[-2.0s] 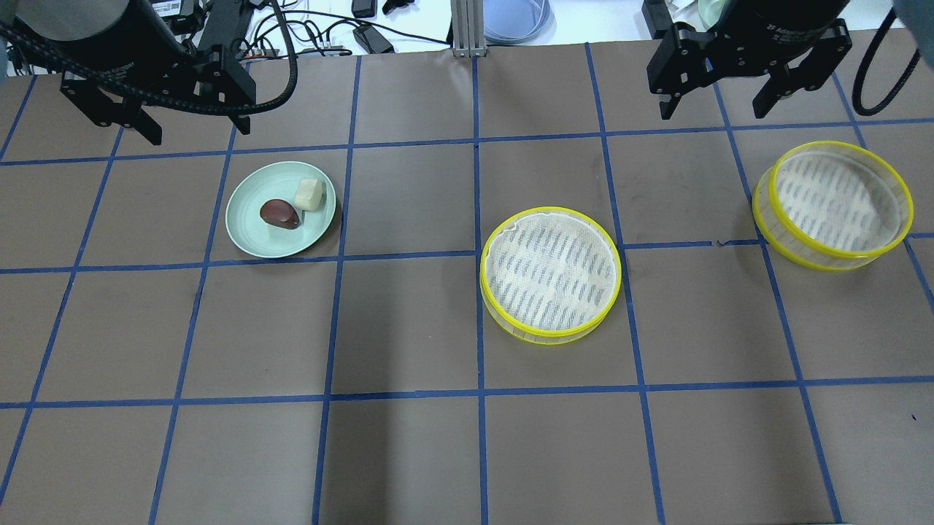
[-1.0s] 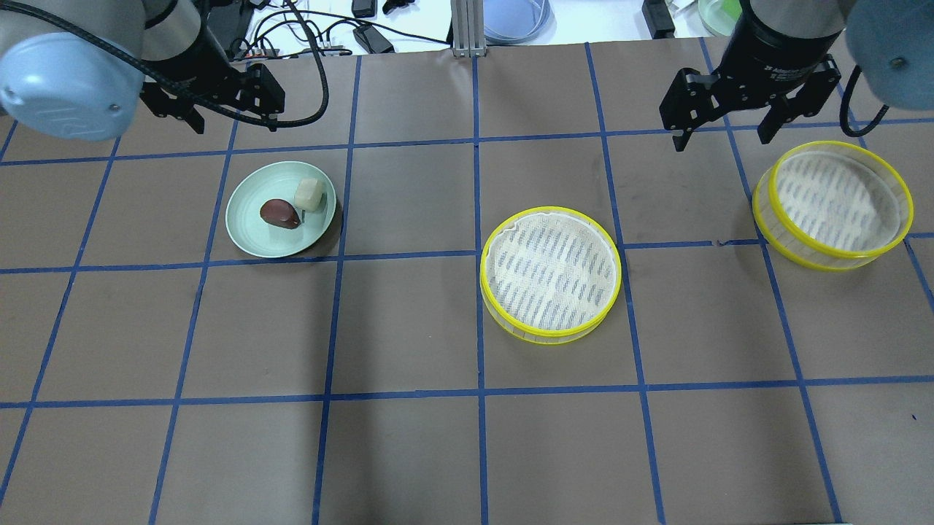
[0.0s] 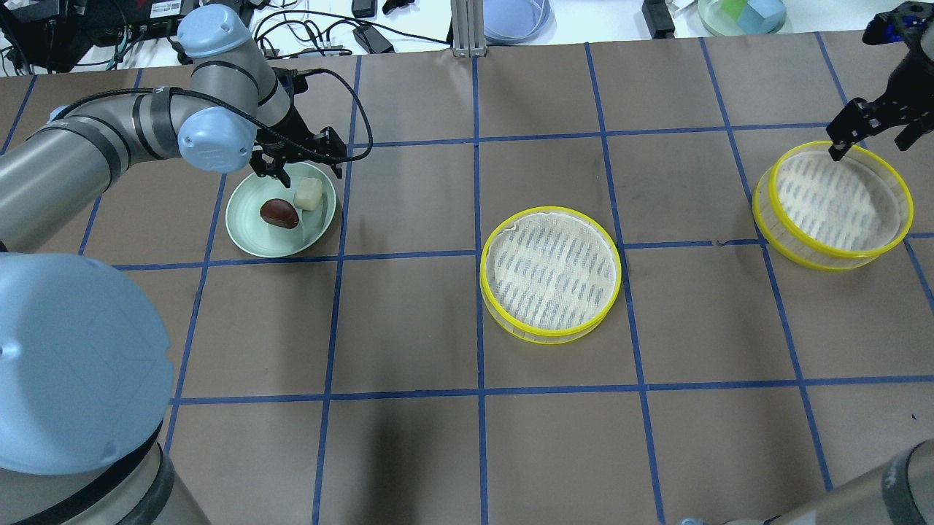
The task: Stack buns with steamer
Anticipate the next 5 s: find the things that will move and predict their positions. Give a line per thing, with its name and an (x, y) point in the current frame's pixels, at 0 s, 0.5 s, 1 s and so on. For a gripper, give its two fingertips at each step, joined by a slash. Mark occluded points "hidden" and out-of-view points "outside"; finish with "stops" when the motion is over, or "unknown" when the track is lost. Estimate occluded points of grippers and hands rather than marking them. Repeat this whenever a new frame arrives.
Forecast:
white bun: (309, 194) (309, 194) (308, 195) (305, 196) (315, 188) (332, 175) (416, 179) (504, 222) (530, 250) hidden hidden
yellow-rimmed steamer tray: (833, 206) (833, 206) (833, 209) (833, 214) (827, 204) (817, 185) (771, 180) (728, 194) (699, 208) (663, 216) (620, 227)
robot's left gripper: (292, 184)/(339, 175) (288, 189)/(333, 179) (276, 196)/(315, 185) (281, 198)/(316, 186) (302, 189)/(306, 188) (316, 171)/(318, 170) (419, 172)/(422, 171) (520, 214)/(523, 213) (517, 244)/(546, 235) (475, 221)/(531, 200) (339, 170)/(394, 159)
robot's right gripper: (836, 156)/(897, 147) (875, 181)/(931, 175) (870, 200)/(911, 192) (886, 201)/(890, 200) (905, 185)/(909, 184) (894, 170)/(899, 169) (838, 166)/(844, 166) (795, 186)/(801, 186) (769, 204)/(775, 205) (741, 214)/(747, 215) (687, 223)/(693, 223)

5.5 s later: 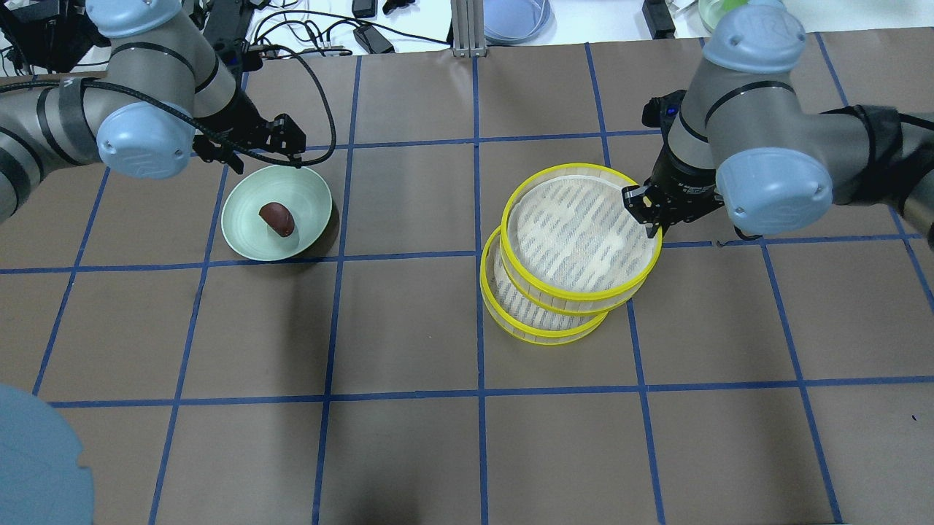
brown bun: (276, 219) (276, 219) (276, 219) (276, 223) (266, 213) (256, 202) (259, 190) (319, 190) (440, 220) (516, 242) (516, 252)
yellow-rimmed steamer tray: (581, 238) (569, 248) (560, 255) stops
robot's left gripper: (246, 169)/(299, 163) (241, 189)/(290, 184) (248, 213)/(295, 207) (265, 224)/(288, 220) (267, 209)/(273, 208) (257, 198)/(262, 197) (244, 189)/(250, 188) (309, 182)/(315, 180) (444, 220)/(450, 218) (514, 242)/(519, 239) (514, 246)/(550, 232)
robot's right gripper: (650, 233)/(656, 233) (636, 238)/(641, 238) (626, 242)/(631, 242) (619, 240)/(624, 240) (621, 242)/(626, 241) (620, 246)/(625, 245) (619, 249)/(625, 248) (605, 242)/(649, 234) (610, 190)/(672, 180) (626, 136)/(695, 127) (636, 96)/(716, 93)

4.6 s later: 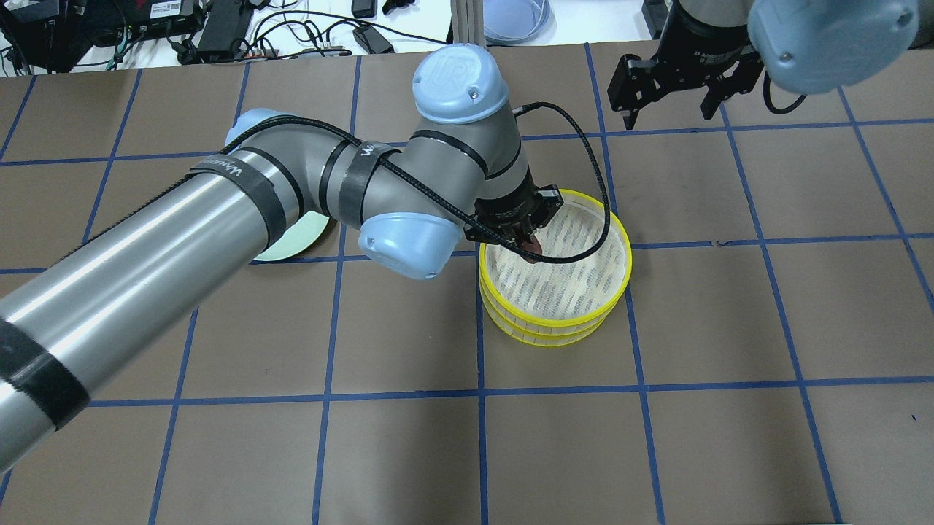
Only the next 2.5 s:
robot's left gripper: (521, 243)/(527, 241) (509, 244)/(552, 229) (401, 197)/(463, 187) (268, 154)/(337, 146) (211, 138)/(287, 129) (207, 153)/(282, 143)
robot's right gripper: (629, 124)/(701, 115) (636, 95)/(718, 95) (620, 134)/(702, 140) (616, 121)/(697, 128) (616, 115)/(699, 121) (618, 115)/(702, 120)

